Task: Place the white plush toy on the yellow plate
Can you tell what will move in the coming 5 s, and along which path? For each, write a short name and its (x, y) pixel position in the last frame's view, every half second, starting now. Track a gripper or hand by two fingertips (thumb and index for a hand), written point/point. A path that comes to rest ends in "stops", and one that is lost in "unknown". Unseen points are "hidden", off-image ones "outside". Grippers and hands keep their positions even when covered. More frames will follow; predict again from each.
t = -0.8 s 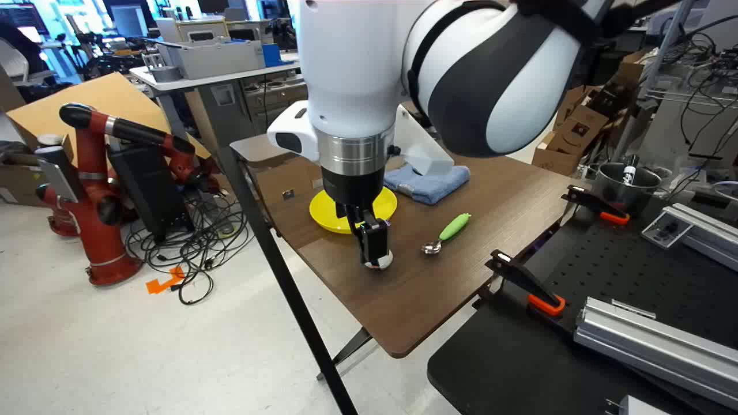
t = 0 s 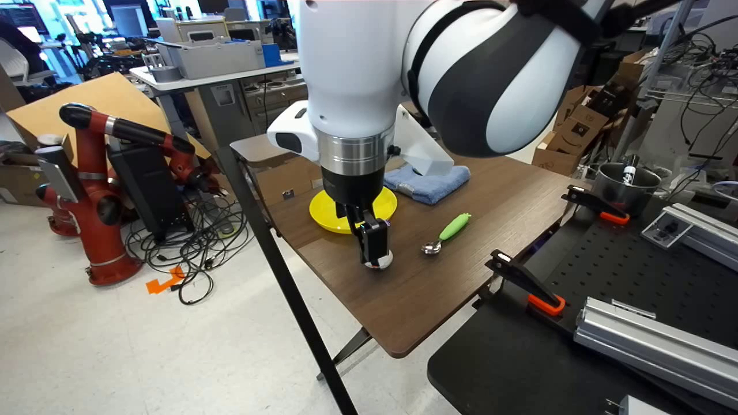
white plush toy: (377, 258) (377, 258) (377, 258) (377, 258) (377, 258) (374, 257) (364, 248) (357, 210) (358, 190) (360, 197) (362, 204)
human hand: outside outside outside outside outside outside outside (733, 51)/(721, 59) (733, 62)/(720, 70) (733, 83)/(719, 90) (732, 100)/(718, 106)
gripper: (343, 216)/(365, 258) (343, 216)/(365, 258) (343, 217)/(366, 258) (359, 229)/(382, 267) (364, 238)/(386, 270) (366, 251)/(376, 264) (363, 252)/(370, 260) (344, 207)/(350, 215) (358, 175)/(363, 182) (356, 191)/(359, 197) (358, 204)/(360, 210)

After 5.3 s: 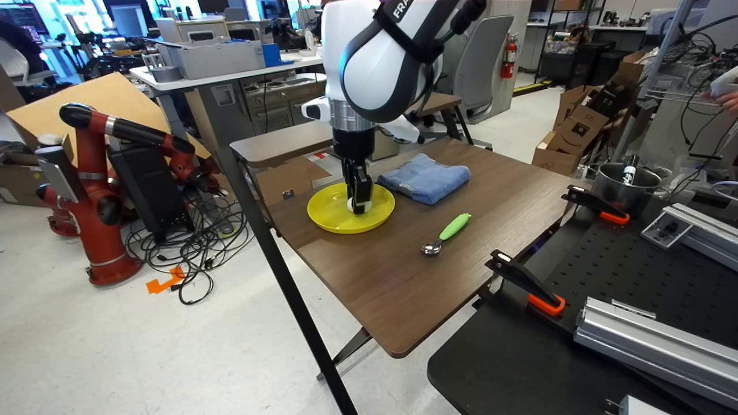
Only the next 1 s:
human hand: (732, 93)/(717, 100) (735, 52)/(725, 56) outside
gripper: (353, 199)/(359, 212) (342, 179)/(353, 202) (340, 158)/(351, 182)

